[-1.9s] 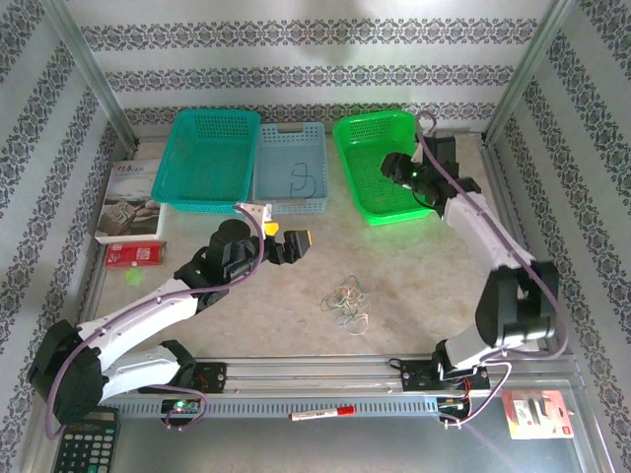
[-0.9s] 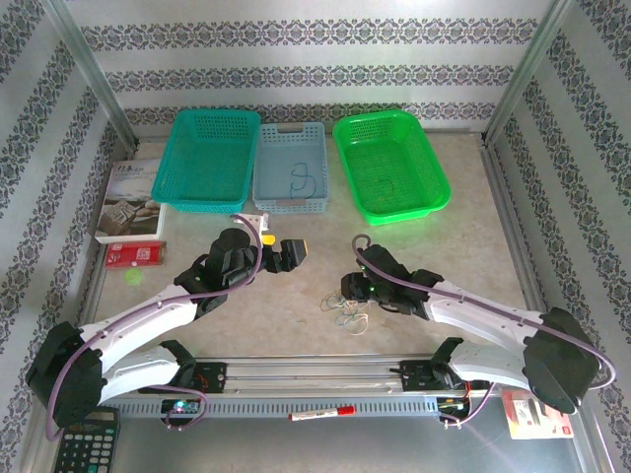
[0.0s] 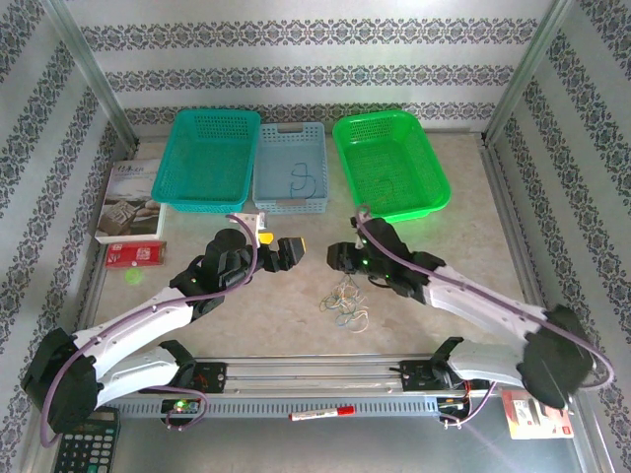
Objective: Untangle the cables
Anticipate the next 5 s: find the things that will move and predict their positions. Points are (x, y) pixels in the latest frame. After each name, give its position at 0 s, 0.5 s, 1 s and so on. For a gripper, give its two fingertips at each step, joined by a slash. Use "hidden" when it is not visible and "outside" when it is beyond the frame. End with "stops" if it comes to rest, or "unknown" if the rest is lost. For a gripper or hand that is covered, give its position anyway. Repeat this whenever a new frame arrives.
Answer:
blue cable: (346, 300) (346, 300) (339, 295) (332, 286) (329, 284) (328, 284) (328, 284) (328, 284) (328, 281) (328, 279) (328, 271)
yellow cable: (340, 298) (340, 298) (333, 294) (327, 290) (326, 289) (326, 290) (326, 290) (326, 290) (326, 287) (326, 285) (326, 281)
white cable: (346, 305) (346, 305) (336, 298) (325, 286) (322, 283) (321, 283) (321, 283) (321, 283) (323, 282) (325, 281) (331, 278)
robot's left gripper: (274, 236)/(302, 240) (277, 240)/(305, 244) (277, 240)/(305, 244) (276, 238)/(304, 242) (276, 238)/(304, 242) (276, 238)/(304, 242) (276, 239)/(304, 242) (276, 239)/(304, 243) (277, 239)/(304, 243) (287, 248)/(314, 256) (303, 254)/(327, 268)
robot's right gripper: (329, 254)/(342, 254) (365, 296)/(377, 298) (331, 278)/(343, 281) (319, 256)/(331, 258) (341, 263)/(349, 265) (337, 263)/(347, 265) (343, 281)/(357, 281) (346, 284)/(357, 284) (352, 278)/(353, 278) (343, 242)/(343, 242) (335, 232)/(335, 232)

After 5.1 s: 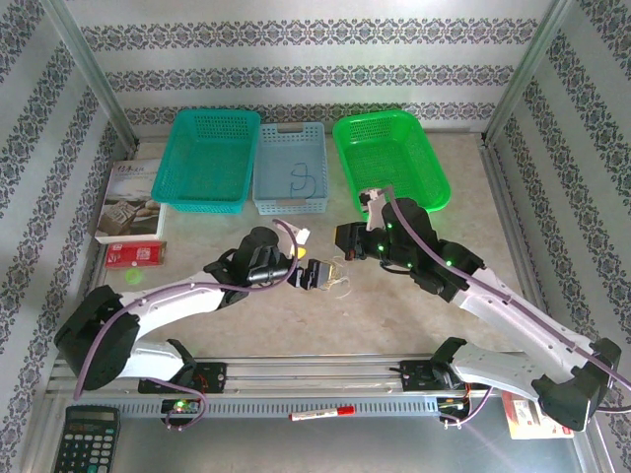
blue cable: (328, 270) (322, 263) (323, 241) (333, 219) (351, 190) (349, 181) (316, 203) (314, 199) (324, 159) (318, 112) (291, 141)
yellow cable: (326, 280) (326, 275) (317, 290) (315, 294) (312, 301) (308, 306) (306, 308) stops
white cable: (332, 278) (329, 275) (318, 281) (319, 280) (345, 250) (346, 247) (309, 285) (294, 303) stops
robot's left gripper: (307, 253)/(331, 267) (320, 254)/(334, 264) (312, 273)/(324, 281) (310, 276)/(322, 283) (309, 277)/(321, 284) (305, 264)/(322, 275) (304, 243)/(325, 257) (298, 277)/(307, 282) (298, 277)/(309, 283) (292, 246)/(317, 260) (256, 222)/(287, 230)
robot's right gripper: (334, 232)/(334, 232) (326, 228)/(326, 228) (333, 184)/(334, 184) (363, 125)/(363, 125) (373, 80)/(373, 80) (362, 78)/(362, 78) (319, 105)/(320, 105) (337, 79)/(338, 79) (375, 15)/(376, 15) outside (303, 35)/(303, 36)

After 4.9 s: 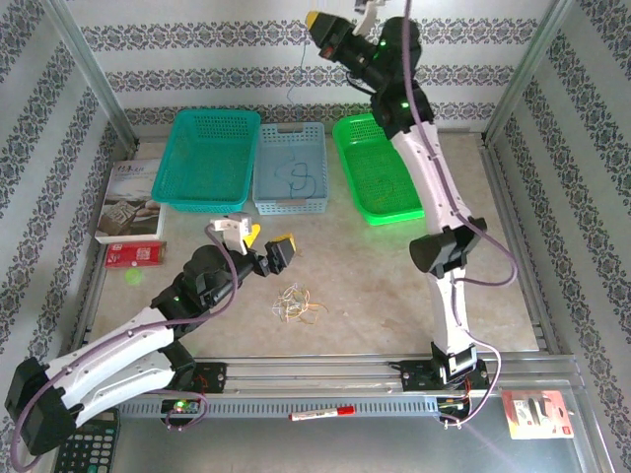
blue cable: (292, 133) (289, 173) (293, 173) (298, 173) stops
yellow cable: (309, 311) (309, 311) (309, 311) (309, 311) (309, 311) (309, 311) (309, 311) (309, 311) (311, 311) (311, 271) (329, 240)
white cable: (292, 303) (292, 303) (292, 303) (292, 303) (292, 303) (292, 303) (292, 303) (292, 303) (291, 304) (282, 295) (282, 295)
light blue basket: (291, 168) (291, 168) (297, 169) (302, 170) stops
robot's left gripper: (261, 227)/(291, 236) (245, 212)/(278, 216) (246, 214)/(279, 218) (248, 218)/(280, 222) (252, 217)/(284, 220) (268, 223)/(298, 225) (268, 233)/(298, 234) stops
robot's right gripper: (310, 17)/(310, 17) (289, 133)/(290, 133) (291, 174)/(307, 177) (298, 160)/(314, 164) (299, 155)/(313, 157) (327, 225)/(340, 225) (318, 299)/(333, 295) (311, 312)/(326, 308) (314, 315)/(320, 313) (321, 266)/(322, 266) (341, 242)/(341, 242)

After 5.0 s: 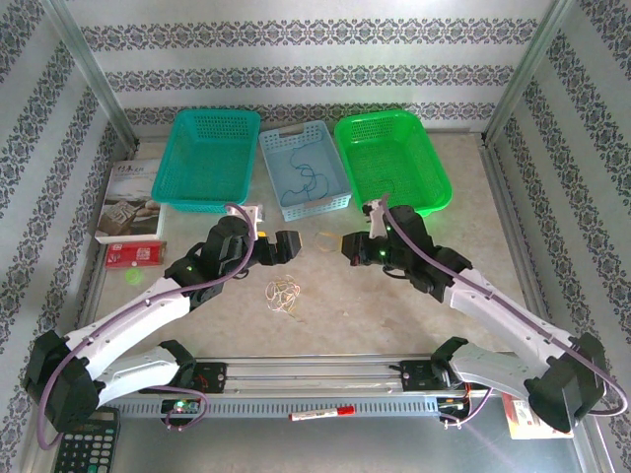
yellow cable: (329, 240) (333, 224) (332, 223) (329, 222) (345, 198) (373, 159) (381, 174) (378, 175) stops
robot's left gripper: (266, 235)/(297, 236) (289, 231)/(315, 236) (299, 222)/(320, 221) (307, 219)/(319, 218) (319, 209)/(319, 209) (306, 203)/(327, 198) (301, 198)/(323, 196) (291, 202)/(314, 200) (267, 227)/(294, 224) (230, 255)/(256, 244) (226, 257)/(252, 244)
robot's right gripper: (340, 243)/(341, 243) (345, 225)/(346, 225) (344, 224)/(344, 224) (341, 224)/(341, 224) (352, 202)/(352, 202) (382, 163)/(383, 164) (378, 161)/(387, 167) (382, 149)/(393, 155) (328, 207)/(341, 208) (282, 288)/(298, 280) (275, 289)/(284, 284)

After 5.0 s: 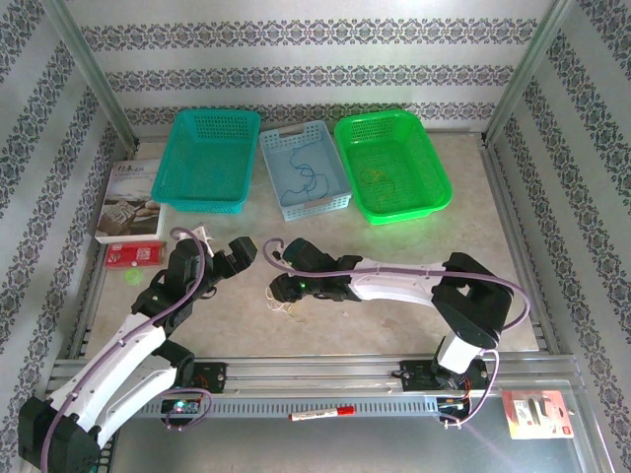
white cable: (281, 297) (302, 284) (313, 279) (324, 274) (334, 273) (337, 276) stops
robot's left gripper: (226, 257)/(252, 244) (245, 258)/(270, 249) (270, 254)/(288, 250) (281, 257)/(300, 254) (279, 258)/(301, 255) (284, 265)/(307, 263) (312, 246)/(335, 245) (332, 246)/(355, 247) (331, 245)/(352, 246) (339, 245)/(345, 245) (349, 232)/(349, 232)
robot's right gripper: (275, 289)/(284, 284) (311, 271)/(311, 271) (324, 256)/(325, 256) (334, 270)/(339, 270) (345, 265)/(357, 264) (349, 264)/(362, 264) (369, 251)/(384, 254) (379, 258)/(394, 262) (380, 257)/(394, 262) (379, 259)/(393, 263) (366, 258)/(381, 261)

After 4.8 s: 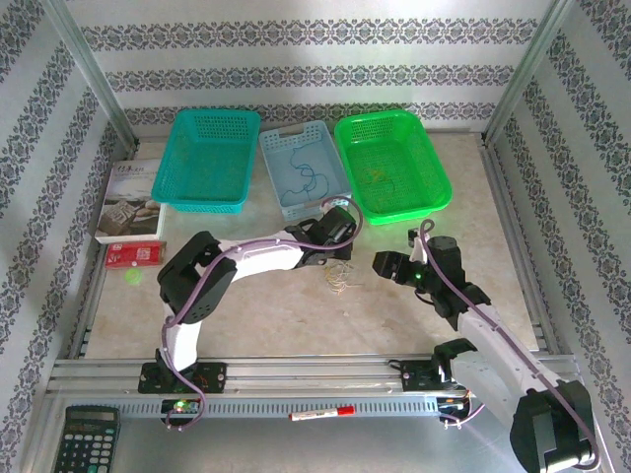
white cable: (338, 277) (340, 276) (334, 270) (331, 269) (334, 265) (334, 261) (333, 248) (335, 245) (318, 242) (308, 246) (317, 254)
robot's left gripper: (343, 244)/(343, 244) (353, 222)/(353, 222) (355, 222)/(355, 222) (356, 217)/(356, 217) (354, 211)/(354, 211) (357, 209)/(357, 209) (356, 205)/(356, 205) (330, 177)/(330, 177) (321, 167)/(321, 167) (321, 179)/(321, 179) (322, 180)/(322, 180)
robot's right gripper: (374, 258)/(388, 262) (356, 256)/(371, 257) (344, 259)/(359, 259) (342, 258)/(356, 257) (343, 262)/(358, 260) (341, 268)/(357, 264) (327, 264)/(336, 261) (337, 265)/(337, 265) (339, 269)/(341, 269) (336, 262)/(351, 257) (311, 232)/(327, 223)

